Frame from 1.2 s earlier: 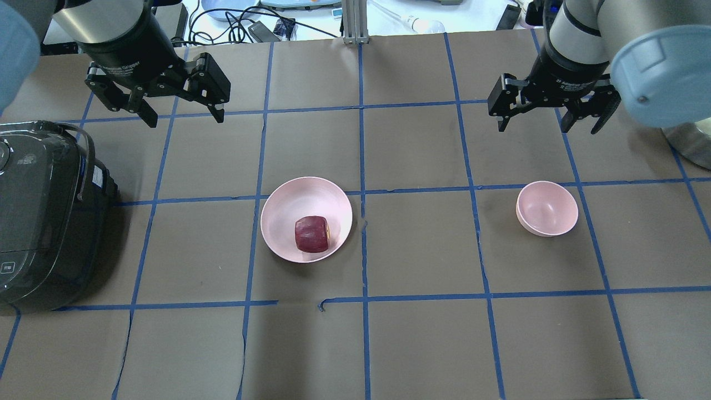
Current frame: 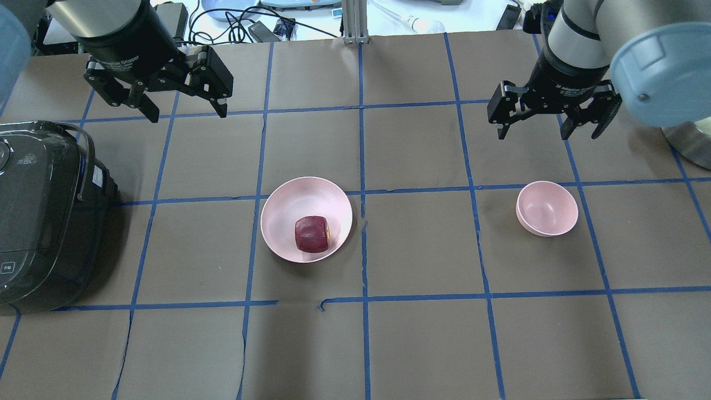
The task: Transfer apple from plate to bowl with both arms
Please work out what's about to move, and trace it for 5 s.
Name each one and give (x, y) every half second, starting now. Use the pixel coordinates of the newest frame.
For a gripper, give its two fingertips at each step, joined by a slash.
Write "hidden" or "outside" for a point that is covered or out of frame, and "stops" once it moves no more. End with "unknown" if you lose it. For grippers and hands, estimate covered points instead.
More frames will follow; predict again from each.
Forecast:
dark red apple: (312, 233) (312, 233) (312, 233) (313, 232) (320, 218) (328, 205) (337, 192) (354, 183) (372, 173) (379, 168) (379, 167)
small pink bowl: (547, 209) (547, 209) (547, 209) (547, 209) (547, 209) (547, 209) (547, 209) (547, 209) (547, 209) (550, 211) (532, 212)
robot's left gripper: (161, 118)/(223, 113) (203, 137)/(261, 127) (267, 192)/(315, 180) (282, 225)/(325, 213) (294, 237)/(334, 226) (296, 228)/(325, 221) (328, 194)/(357, 180) (361, 180)/(388, 160) (364, 180)/(391, 159) stops
robot's right gripper: (501, 137)/(559, 137) (499, 138)/(556, 140) (503, 136)/(561, 138) (507, 132)/(565, 134) (511, 131)/(570, 132) (539, 124)/(598, 126) (566, 140)/(620, 141) (555, 177)/(601, 177) (554, 206)/(596, 205) (558, 221)/(583, 221) (558, 214)/(563, 215)

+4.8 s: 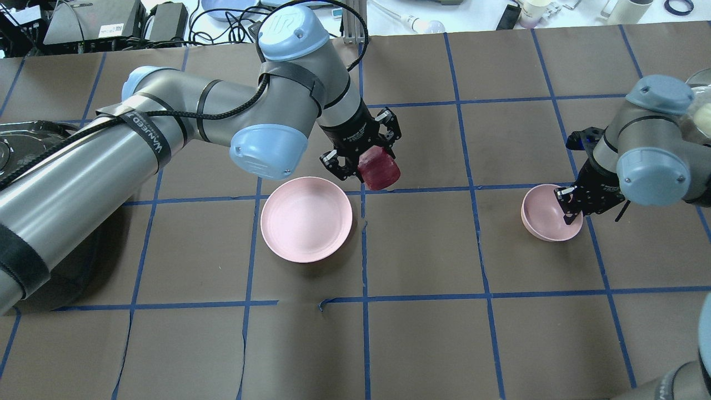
dark red apple: (379, 168) (379, 166) (379, 165) (379, 164) (385, 168) (408, 183) (428, 205) (425, 208) (425, 213) (427, 219) (427, 219)
small pink bowl: (552, 212) (506, 211) (461, 211) (421, 211) (425, 214) stops
robot's left gripper: (363, 178)/(390, 157) (364, 172)/(391, 152) (364, 172)/(391, 152) (364, 173)/(391, 153) (366, 176)/(393, 155) (398, 197)/(422, 173) (415, 218)/(439, 196) (412, 224)/(439, 199) (402, 200)/(435, 169) (358, 164)/(398, 133) (265, 156)/(319, 138)
robot's right gripper: (564, 221)/(572, 221) (532, 204)/(534, 204) (466, 207)/(468, 208) (439, 219)/(442, 219) (439, 191)/(468, 197) (503, 146)/(548, 153) (528, 126)/(578, 131) (535, 115)/(588, 120) (519, 121)/(574, 124) (499, 127)/(556, 127) (502, 137)/(560, 136)

